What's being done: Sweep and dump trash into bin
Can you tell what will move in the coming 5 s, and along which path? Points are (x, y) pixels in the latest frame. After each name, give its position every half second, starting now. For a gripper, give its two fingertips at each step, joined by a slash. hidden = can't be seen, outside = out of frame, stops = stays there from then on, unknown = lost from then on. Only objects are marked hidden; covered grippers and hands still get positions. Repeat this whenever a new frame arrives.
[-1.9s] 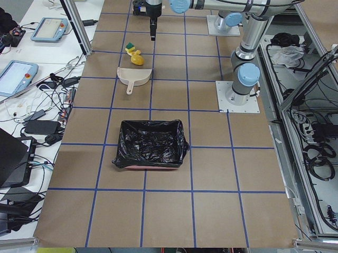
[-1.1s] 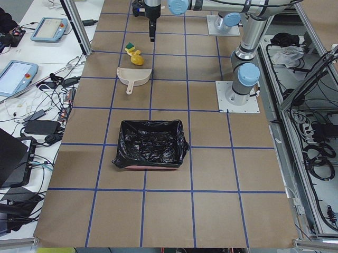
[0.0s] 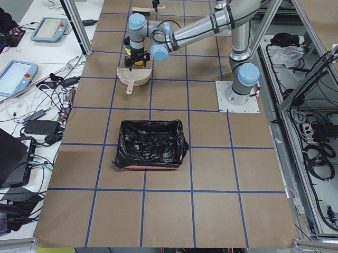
beige hand brush with black bristles: (146, 11) (146, 11) (146, 11) (143, 12) (141, 13) (140, 21) (140, 30) (140, 40) (140, 45) (141, 48) (141, 56)
yellow-orange toy potato: (137, 60) (137, 60) (137, 60) (137, 60) (137, 60) (137, 60) (137, 60) (137, 60) (137, 60) (137, 61) (138, 68)
robot's left gripper: (131, 71)/(144, 67) (123, 84)/(137, 83) (123, 88)/(137, 87) (124, 88)/(138, 88) (126, 89)/(139, 88) (127, 90)/(135, 90) stops
robot's right gripper: (156, 13)/(158, 6) (156, 13)/(158, 7) (156, 13)/(157, 9) (157, 12)/(157, 10) (152, 14)/(153, 12) (150, 28)/(150, 26) (148, 38)/(149, 36) (148, 43)/(149, 40) (149, 46)/(149, 44) (150, 50)/(151, 48) (153, 54)/(154, 52)

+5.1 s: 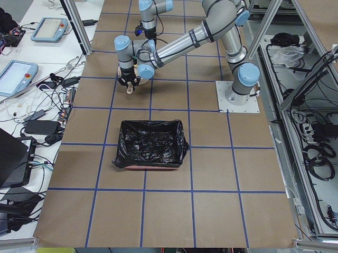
robot's right gripper: (154, 56)/(155, 54) (156, 61)/(157, 59) (158, 63)/(159, 62) (157, 59)/(158, 58) (154, 50)/(155, 47) (153, 51)/(153, 49) (155, 55)/(156, 53) (157, 60)/(158, 58) (161, 65)/(162, 63) (158, 64)/(160, 62) (150, 45)/(151, 43)

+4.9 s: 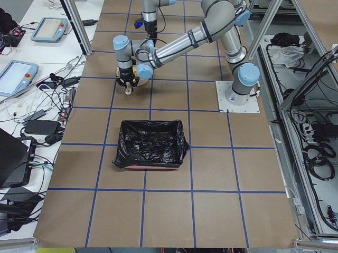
beige dustpan: (133, 77) (134, 75) (135, 72) (136, 70) (143, 82) (148, 101) (150, 123) (149, 138) (147, 149) (145, 156) (141, 137)
yellow and green sponge: (134, 70) (135, 67) (136, 65) (137, 62) (146, 74) hidden hidden hidden (156, 141) (157, 147) (155, 151)
pale curved food piece: hidden hidden hidden (140, 61) (150, 72) (156, 90) (157, 113) (156, 128) (153, 136) (148, 136) (147, 136)
yellow-orange toy potato: (138, 75) (140, 73) (141, 70) (142, 68) (152, 79) (159, 97) (162, 119) (161, 134) (164, 139) (170, 136) (170, 136)
robot's left gripper: (128, 91)/(132, 91) (128, 91)/(133, 91) (127, 89)/(132, 89) (130, 86)/(135, 86) (138, 96)/(143, 96) (148, 123)/(155, 123) (145, 146)/(152, 146) (142, 164)/(150, 164) (140, 166)/(147, 166) (135, 169)/(143, 169) (132, 161)/(139, 162)
robot's right gripper: (153, 53)/(154, 51) (145, 21)/(145, 19) (145, 4)/(146, 3) (152, 7)/(152, 6) (154, 11)/(154, 9) stops

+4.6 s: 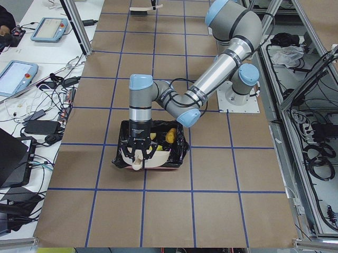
beige dustpan: (145, 158) (140, 132) (136, 107) (133, 85) (130, 78) stops
yellow and green sponge: (157, 148) (155, 151) (154, 154) stops
robot's left gripper: (135, 168)/(143, 169) (131, 158)/(139, 159) (130, 128)/(137, 129) (121, 97)/(127, 98) (120, 92)/(126, 92) (118, 91)/(123, 91) (121, 90)/(125, 90) (122, 92)/(127, 92) stops
robot's right gripper: (154, 11)/(154, 10) (154, 12)/(154, 10) (154, 12)/(154, 10) (153, 11)/(154, 6) (151, 0)/outside outside outside outside stops

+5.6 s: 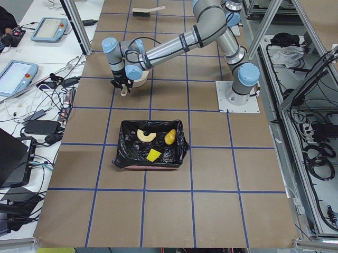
robot's left gripper: (123, 92)/(129, 92) (123, 86)/(130, 86) (130, 72)/(137, 69) (136, 57)/(143, 50) (142, 45)/(145, 34) (148, 44)/(150, 33) (153, 44)/(153, 34) (154, 41)/(154, 31) (158, 42)/(157, 32) (157, 46)/(155, 36) (157, 46)/(156, 36)

